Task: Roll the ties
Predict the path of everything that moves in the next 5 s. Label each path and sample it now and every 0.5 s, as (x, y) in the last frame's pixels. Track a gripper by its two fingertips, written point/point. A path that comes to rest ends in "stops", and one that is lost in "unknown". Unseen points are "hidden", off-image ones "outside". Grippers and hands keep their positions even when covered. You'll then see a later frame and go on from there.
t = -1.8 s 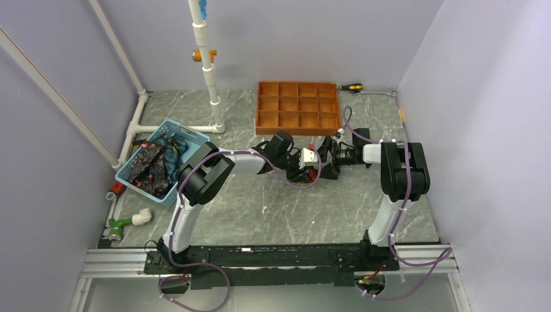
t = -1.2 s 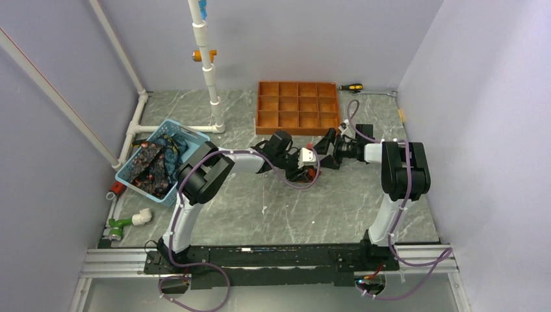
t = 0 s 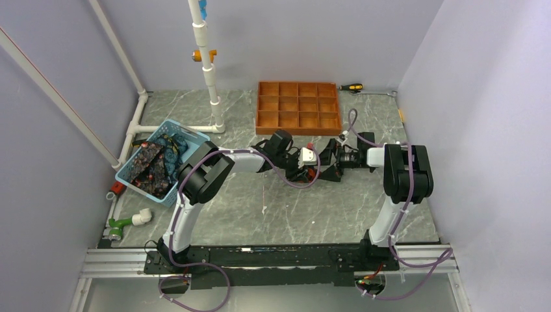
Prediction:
rolled red and black tie: (309, 173) (309, 173) (309, 173) (309, 172) (313, 160) (326, 118) (313, 111) (306, 111) (306, 114) (308, 116) (310, 119)
robot's left gripper: (308, 173)/(308, 181) (308, 173)/(308, 181) (307, 173)/(307, 181) (307, 170)/(307, 188) (289, 151)/(293, 173) (274, 142)/(283, 160) (273, 122)/(285, 137) (288, 109)/(291, 113) (296, 112)/(299, 115) (297, 115)/(300, 118) (295, 122)/(298, 125)
robot's right gripper: (310, 164)/(317, 177) (308, 164)/(314, 175) (310, 173)/(311, 174) (311, 173)/(312, 173) (319, 162)/(319, 162) (332, 119)/(333, 119) (317, 112)/(318, 112) (309, 113)/(310, 113) (312, 118)/(313, 118) (313, 119)/(314, 119) (316, 123)/(317, 123)

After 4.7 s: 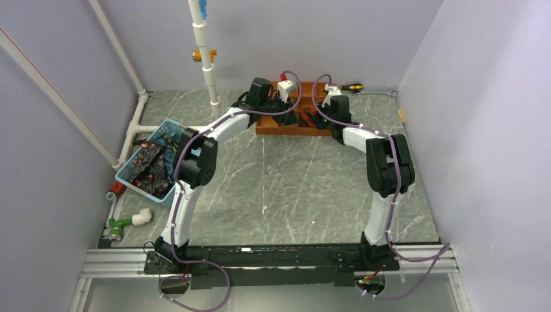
robot's right gripper: (314, 120)/(315, 120) (316, 123)/(316, 123) (313, 124)/(316, 124) (308, 128)/(318, 128) (310, 131)/(323, 131) (313, 131)/(325, 131) (316, 132)/(325, 132) (316, 131)/(321, 131) (312, 131)/(320, 131) (311, 130)/(321, 131) (320, 117)/(326, 118)

